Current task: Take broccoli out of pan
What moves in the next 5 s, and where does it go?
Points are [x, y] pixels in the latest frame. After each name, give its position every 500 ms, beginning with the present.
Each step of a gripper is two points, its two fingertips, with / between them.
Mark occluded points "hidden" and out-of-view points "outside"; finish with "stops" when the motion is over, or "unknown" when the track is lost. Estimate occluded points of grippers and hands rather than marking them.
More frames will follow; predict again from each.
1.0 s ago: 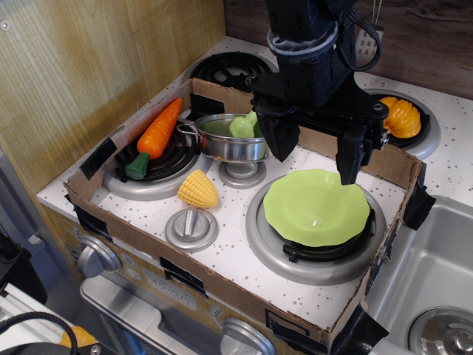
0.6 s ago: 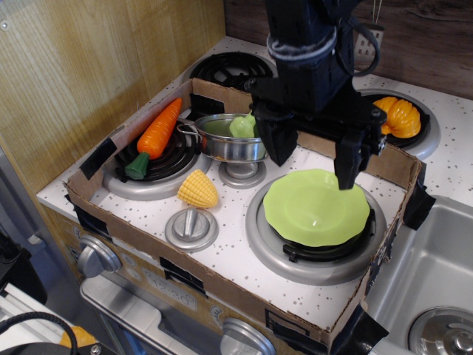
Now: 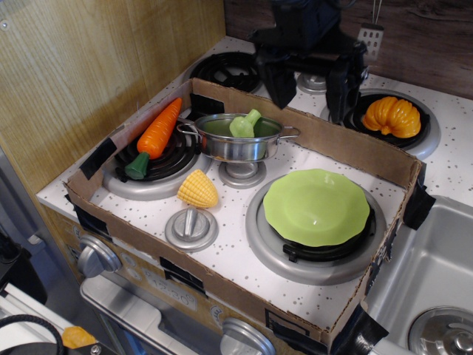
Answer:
light green toy broccoli: [245, 125] [245, 125] [245, 125] [245, 125] [245, 124] [245, 123] [242, 120] [239, 110] [241, 110] [254, 191] [246, 223]
black robot gripper: [282, 108]/[337, 123] [244, 89]/[293, 100] [235, 104]/[282, 114] [226, 118]/[270, 128] [222, 127]/[264, 135] [225, 126]/[262, 133] [228, 121]/[255, 128] [225, 110]/[254, 118] [220, 109]/[259, 121] [232, 194]/[271, 200] [225, 230]/[263, 230]

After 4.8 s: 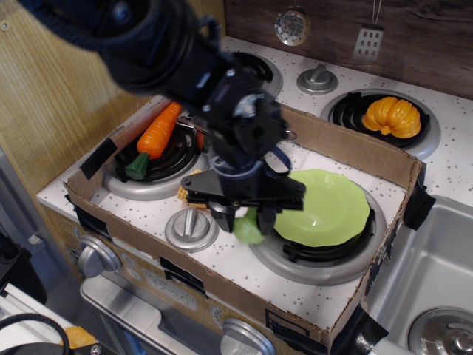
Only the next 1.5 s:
light green toy broccoli: [249, 227] [241, 221] [236, 237] [230, 252]
black robot gripper: [228, 231]/[265, 234] [221, 223]/[262, 223] [212, 197]/[266, 204] [204, 171]/[270, 185]

